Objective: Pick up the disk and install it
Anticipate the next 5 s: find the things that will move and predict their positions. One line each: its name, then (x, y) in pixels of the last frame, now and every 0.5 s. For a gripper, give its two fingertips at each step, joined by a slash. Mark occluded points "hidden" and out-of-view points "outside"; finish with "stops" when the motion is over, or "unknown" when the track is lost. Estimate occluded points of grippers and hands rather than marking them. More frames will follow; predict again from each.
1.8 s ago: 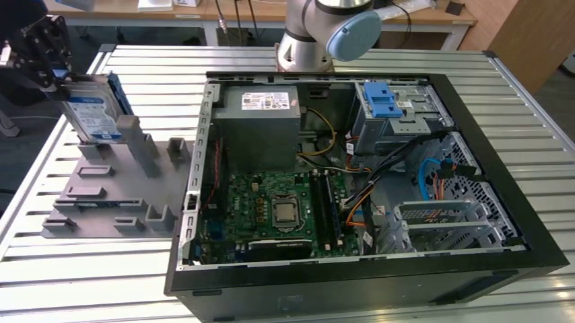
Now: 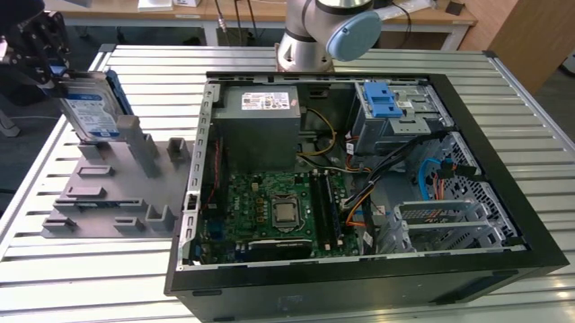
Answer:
hard disk in blue caddy: (95, 107) (95, 105) (94, 104) (93, 103) (93, 102) (93, 101) (92, 100) (91, 99) (90, 97) (89, 95) (87, 93)
gripper: (75, 90)/(68, 101) (75, 89)/(67, 100) (74, 88)/(67, 99) (73, 87)/(66, 98) (72, 86)/(65, 97) (72, 85)/(64, 95) (71, 83)/(63, 94) (70, 82)/(62, 93) (69, 80)/(61, 91) (67, 78)/(59, 88) (65, 75)/(58, 86)

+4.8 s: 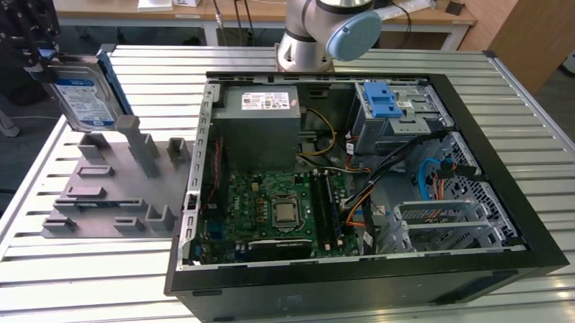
hard disk in blue caddy: (88, 93) (86, 92) (84, 89) (82, 85) (80, 82) (78, 78) (74, 71) (69, 64) (65, 58) (60, 50) (57, 44)
gripper: (66, 76)/(58, 87) (65, 74)/(57, 85) (62, 70)/(54, 81) (62, 69)/(53, 80) (59, 65)/(51, 76) (54, 58)/(45, 68) (48, 49)/(39, 59) (43, 40)/(33, 50) (38, 33)/(28, 43) (34, 26)/(24, 37) (30, 20)/(20, 31)

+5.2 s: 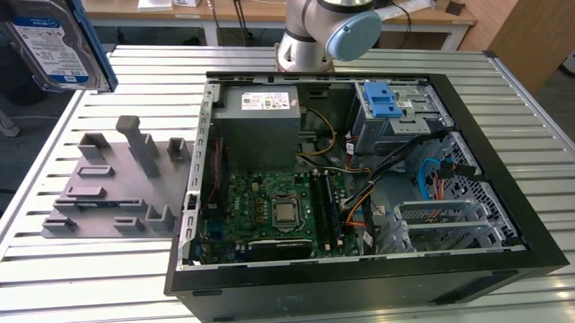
hard disk in blue caddy: (56, 42) (52, 37) (48, 32) (46, 29) (44, 29) (40, 33) (39, 36) (44, 39) (49, 41) (54, 43) (59, 46)
gripper: (28, 17)/(17, 27) (23, 9)/(12, 19) outside/(6, 10) outside/(3, 7) (12, 0)/outside (8, 4)/outside (4, 8)/outside outside (1, 14)/outside (16, 15)/(4, 26) (34, 15)/(22, 26)

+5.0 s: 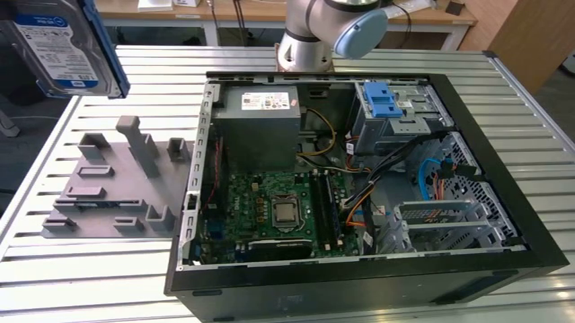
hard disk in blue caddy: (59, 46) (66, 46) (69, 47) (69, 49) (70, 50) (75, 51) (83, 52) (92, 52) (100, 53) (112, 54) (128, 54)
gripper: (34, 15)/(22, 26) (42, 15)/(30, 26) (42, 16)/(30, 28) (41, 18)/(30, 30) (41, 19)/(31, 31) (43, 21)/(33, 33) (47, 22)/(37, 35) (56, 23)/(47, 35) (69, 23)/(60, 35) (87, 24)/(79, 36) (105, 24)/(99, 36)

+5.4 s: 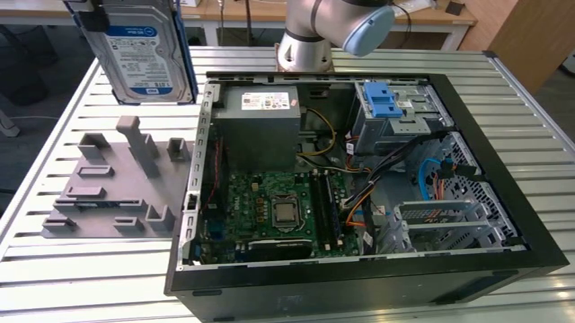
hard disk in blue caddy: (140, 55) (142, 56) (143, 59) (142, 62) (145, 64) (154, 66) (171, 66) (189, 66) (208, 66) (220, 68) (232, 70)
gripper: (116, 24)/(109, 36) (119, 25)/(113, 37) (118, 29)/(111, 41) (116, 32)/(110, 45) (118, 35)/(112, 48) (130, 36)/(124, 49) (147, 36)/(142, 49) (166, 37)/(162, 50) (186, 37)/(183, 50) (205, 37)/(203, 50) (217, 39)/(215, 52)

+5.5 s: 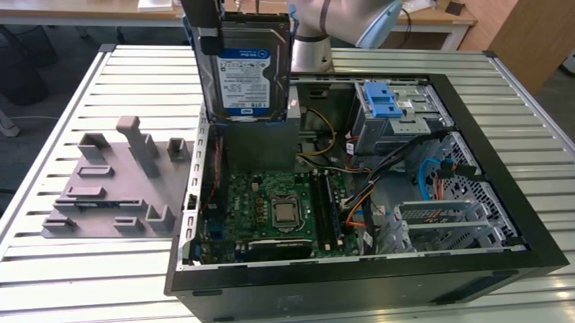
hard disk in blue caddy: (244, 72) (251, 76) (262, 80) (267, 82) (273, 83) (284, 84) (296, 85) (307, 85) (312, 87) (316, 89) (319, 91)
gripper: (221, 44)/(220, 57) (227, 49)/(225, 62) (238, 51)/(238, 65) (244, 53)/(244, 67) (250, 55)/(250, 69) (260, 55)/(260, 69) (273, 55)/(274, 69) (284, 56)/(285, 69) (291, 56)/(293, 70) (295, 59)/(297, 73) (297, 62)/(299, 76)

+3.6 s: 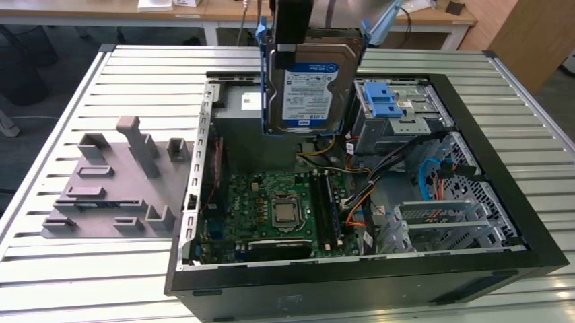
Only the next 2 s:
hard disk in blue caddy: (309, 85) (313, 87) (316, 90) (320, 92) (324, 94)
gripper: (285, 56)/(287, 70) (292, 57)/(294, 71) (295, 59)/(298, 74) (297, 63)/(300, 77) (300, 65)/(302, 80)

